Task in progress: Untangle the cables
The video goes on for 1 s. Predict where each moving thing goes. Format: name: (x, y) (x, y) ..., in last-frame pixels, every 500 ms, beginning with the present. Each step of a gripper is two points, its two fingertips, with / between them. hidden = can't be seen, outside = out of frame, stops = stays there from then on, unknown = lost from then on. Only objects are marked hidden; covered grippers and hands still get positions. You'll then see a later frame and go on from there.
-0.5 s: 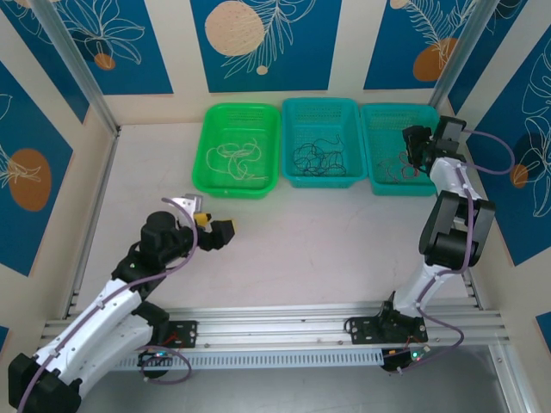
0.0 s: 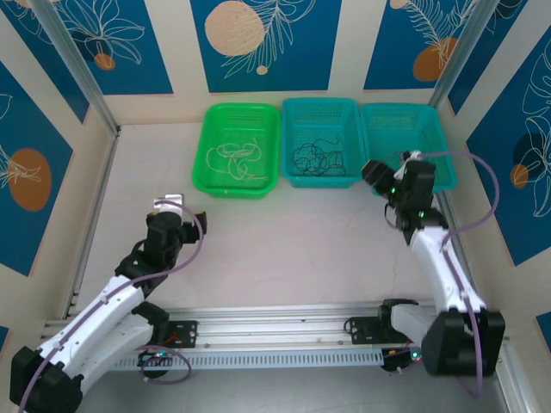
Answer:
robot's left gripper: (166, 213)/(197, 212) (159, 211)/(189, 213) (162, 202)/(192, 203)
robot's right gripper: (371, 165)/(386, 176) (352, 203)/(377, 206) (352, 193)/(380, 195)

